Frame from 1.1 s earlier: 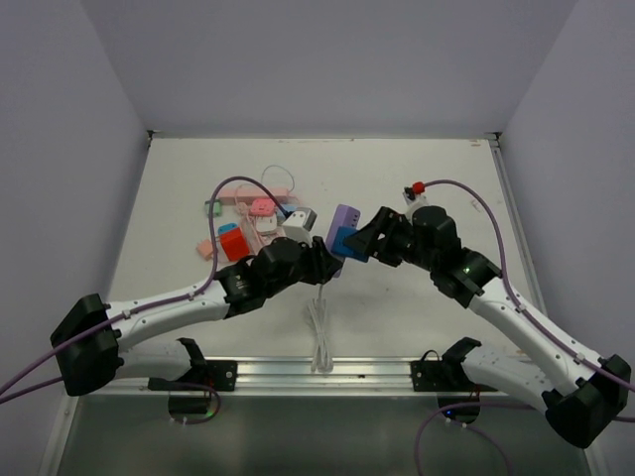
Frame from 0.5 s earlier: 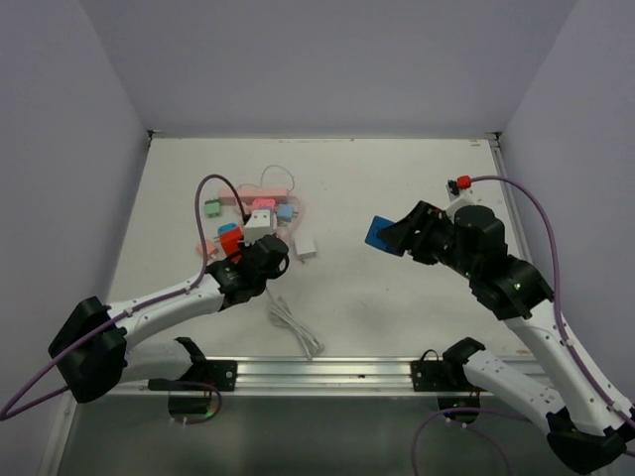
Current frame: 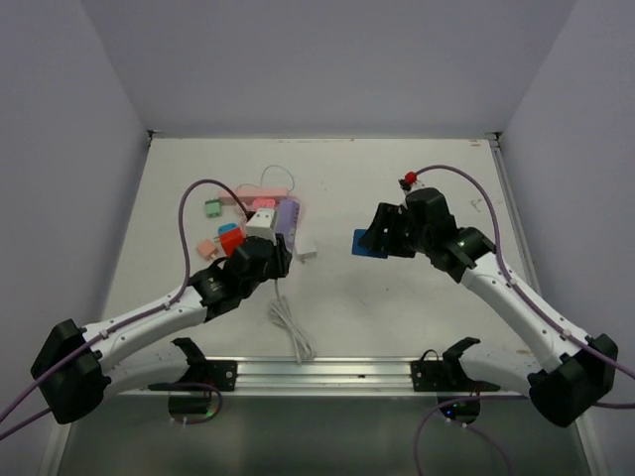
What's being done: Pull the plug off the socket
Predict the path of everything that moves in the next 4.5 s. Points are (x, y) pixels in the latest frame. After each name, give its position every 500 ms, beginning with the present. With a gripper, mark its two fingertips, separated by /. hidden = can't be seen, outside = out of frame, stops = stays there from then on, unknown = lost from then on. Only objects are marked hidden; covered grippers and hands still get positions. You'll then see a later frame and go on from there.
blue cube plug: (370, 244) (339, 225) (315, 217) (314, 207) hidden hidden hidden (325, 207) stops
purple power strip: (286, 229) (289, 245) (290, 252) (308, 249) (351, 205) (350, 215) stops
robot's left gripper: (279, 253)/(290, 254) (281, 268)/(292, 270) (280, 277)/(290, 279) (294, 268)/(304, 273) (336, 222)/(345, 227) (334, 221)/(351, 231) (318, 189)/(350, 201) (196, 182)/(234, 177) (112, 190)/(158, 173) (66, 191)/(115, 164)
robot's right gripper: (361, 241)/(381, 244) (330, 225)/(348, 224) (304, 214)/(319, 213) (318, 207)/(345, 206) (386, 184)/(423, 191) (413, 211)/(450, 219) (417, 215)/(456, 223) (429, 209)/(470, 217) (472, 199)/(518, 209) (499, 195)/(550, 205)

